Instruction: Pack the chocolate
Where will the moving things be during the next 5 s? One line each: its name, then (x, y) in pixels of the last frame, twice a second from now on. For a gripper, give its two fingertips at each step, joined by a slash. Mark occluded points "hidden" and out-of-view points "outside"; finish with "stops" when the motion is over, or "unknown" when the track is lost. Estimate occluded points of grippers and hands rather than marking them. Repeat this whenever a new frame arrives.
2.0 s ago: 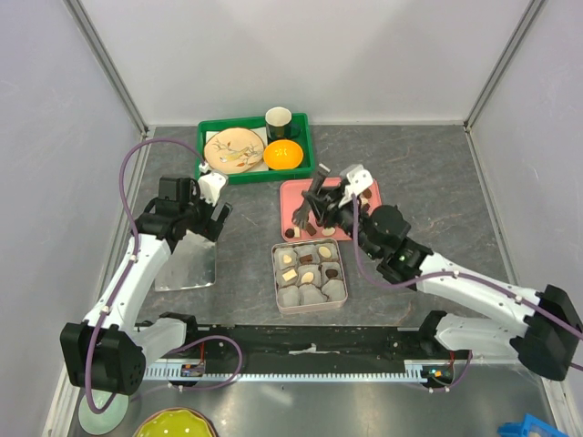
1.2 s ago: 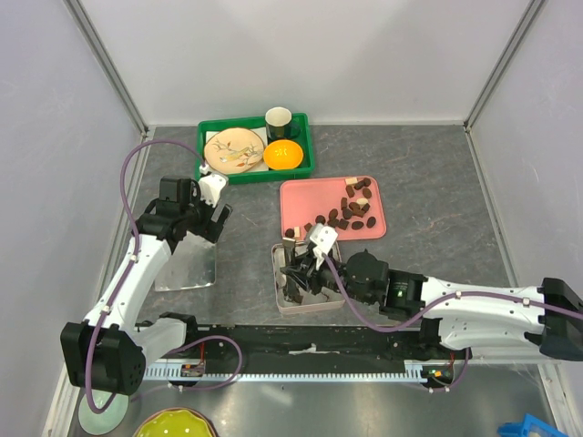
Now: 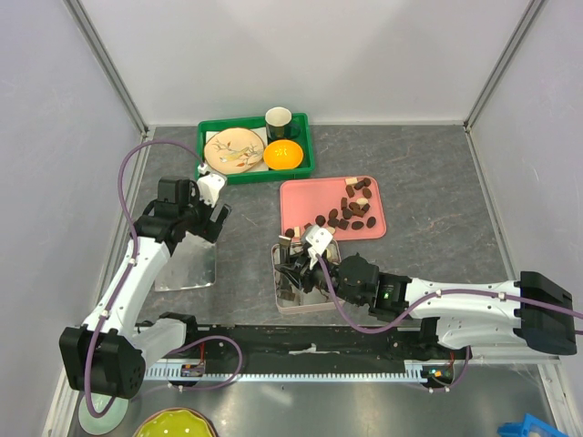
metal tongs: (286, 269) (286, 268) (304, 221) (332, 178) (342, 168) (345, 168) (347, 171) (347, 173) (337, 173) (326, 173) (314, 212)
brown rectangular chocolate: (344, 203) (344, 203) hidden (344, 203) (344, 203) (344, 203) (344, 203) (343, 203) (331, 202) (319, 201) (309, 242)
robot's right gripper: (276, 265)/(280, 259) (276, 265)/(283, 255) (291, 227)/(294, 223) (328, 164)/(332, 162) (337, 158)/(340, 157) (339, 153)/(350, 151) (341, 159)/(353, 157) (344, 161)/(355, 159) (343, 164)/(352, 163) (331, 163)/(336, 162) (313, 199)/(317, 196)

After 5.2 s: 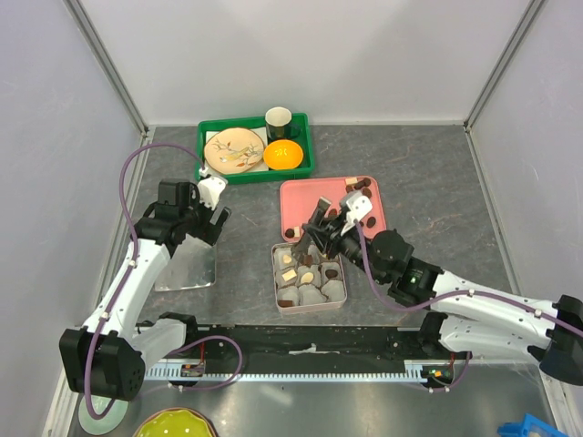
metal tongs: (311, 229) (306, 259) (308, 261) (310, 258) (321, 209) (334, 185) (334, 181) (334, 181) (334, 183) stops
brown rectangular chocolate: (307, 260) (308, 289) stops
robot's right gripper: (304, 223)/(309, 219) (299, 253)/(303, 249) (300, 256)/(305, 251) (302, 251)/(307, 247) (319, 196)/(323, 194) (331, 175)/(335, 174) (329, 171)/(338, 169) (326, 171)/(339, 168) (328, 172)/(340, 169) (329, 176)/(341, 173) (332, 176)/(338, 175)

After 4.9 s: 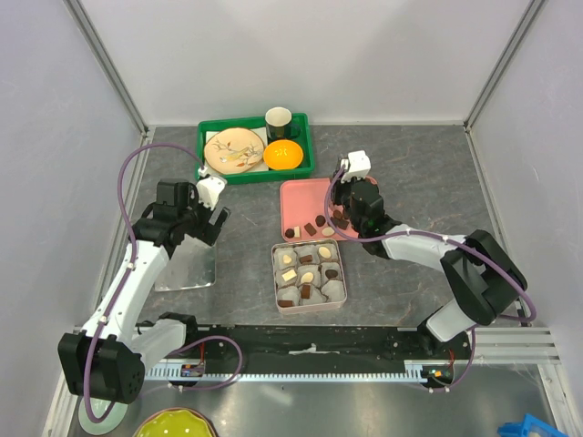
metal tongs: (338, 186) (336, 181) (337, 187) (344, 183) (344, 184) (345, 186) (347, 189) (348, 189) (349, 189) (348, 204) (347, 245)
brown oval chocolate: (337, 215) (337, 215) (337, 215) (341, 214) (341, 214) (342, 213) (341, 213) (339, 212) (337, 210) (332, 226) (328, 271)
robot's right gripper: (332, 176)/(338, 175) (332, 173)/(341, 171) (333, 177)/(346, 174) (341, 172)/(352, 171) (341, 176)/(351, 174) (341, 179)/(353, 178) (344, 184)/(356, 182) (346, 186)/(356, 185) (347, 182)/(351, 181) (340, 195)/(344, 194) (339, 235)/(343, 233)

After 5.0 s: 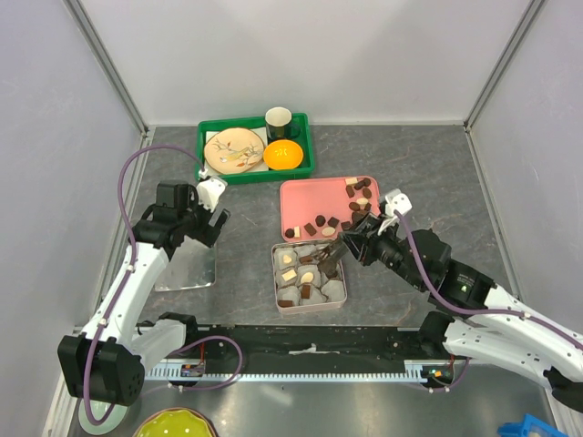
metal tongs: (346, 243) (349, 257) (354, 254) (374, 216) (390, 206) (401, 219) (409, 227) stops
brown oval chocolate: (328, 269) (333, 289) (337, 296) stops
square tin lid: (187, 259) (187, 259) (187, 259) (187, 259) (187, 259) (187, 259) (187, 259) (189, 259) (190, 259) (201, 254) (219, 258)
robot's left gripper: (191, 213)/(217, 231) (191, 216)/(217, 234) (191, 218)/(217, 235) (190, 218)/(217, 235) (190, 230)/(215, 248) (188, 242)/(213, 260) (192, 245)/(214, 263) (204, 245)/(224, 260) (217, 254)/(221, 258) (216, 261)/(217, 261) (220, 250)/(220, 250)
robot's right gripper: (340, 232)/(343, 230) (339, 252)/(344, 249) (340, 254)/(348, 249) (370, 207)/(377, 206) (398, 190)/(413, 189) (397, 208)/(412, 207) (394, 201)/(416, 201) (400, 165)/(420, 169) (384, 163)/(400, 165) (370, 169)/(384, 169) (332, 218)/(347, 200)

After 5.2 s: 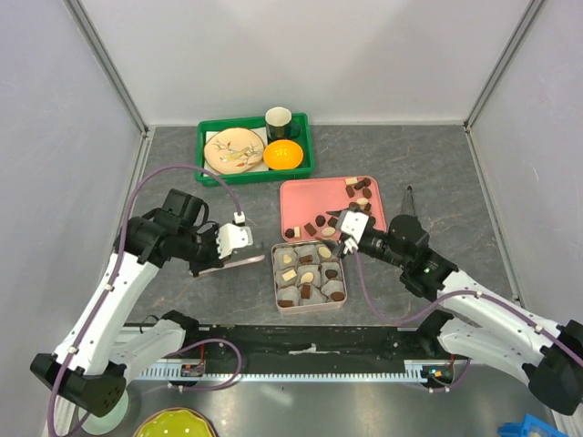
square tin lid: (229, 261) (233, 294) (234, 295) (234, 296) (234, 296) (234, 295) (232, 292) (232, 292) (231, 291) (230, 290) (231, 260)
robot's left gripper: (224, 264)/(224, 264) (237, 257)/(237, 257) (223, 281)/(223, 281) (227, 264)/(227, 265) (231, 266)/(231, 269) (231, 268)/(231, 268) (228, 249)/(228, 249) (225, 251)/(226, 270) (227, 255)/(228, 274) (226, 259)/(226, 259) (217, 206)/(217, 206)
robot's right gripper: (316, 238)/(325, 213) (292, 290)/(291, 263) (288, 288)/(290, 263) (302, 276)/(308, 251) (305, 277)/(312, 252) (306, 277)/(312, 253) (306, 277)/(312, 255) (304, 278)/(311, 256) (303, 278)/(310, 257) (304, 277)/(310, 257) (291, 279)/(302, 252)

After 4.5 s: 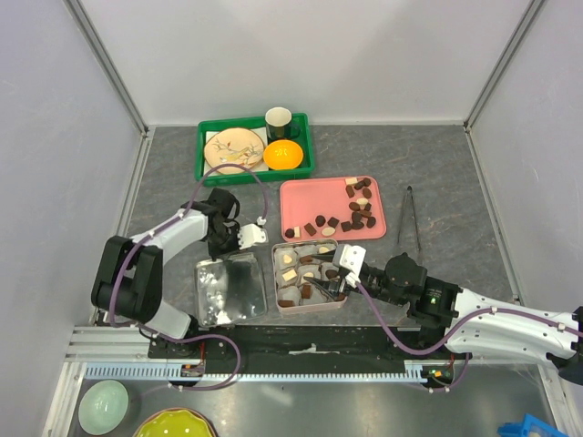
square tin lid: (230, 290) (231, 257) (232, 237) (229, 240) (227, 242) (229, 244) (232, 243) (237, 241) (243, 240) (263, 220) (294, 251)
robot's left gripper: (226, 258)/(226, 258) (216, 203)/(216, 203) (216, 208)/(216, 208) (217, 210)/(217, 210) (218, 210)/(218, 210) (220, 212)/(220, 212) (223, 209)/(223, 209) (229, 206)/(229, 206) (232, 204)/(232, 204) (204, 161)/(224, 199) (179, 168)/(210, 197)
robot's right gripper: (304, 277)/(310, 257) (289, 280)/(301, 252) (278, 247)/(287, 219) (265, 253)/(270, 226) (256, 247)/(261, 225) (272, 235)/(276, 209) (269, 241)/(273, 221) (256, 247)/(255, 228) (257, 242)/(257, 241) (271, 228)/(271, 227) (307, 259)/(308, 257)

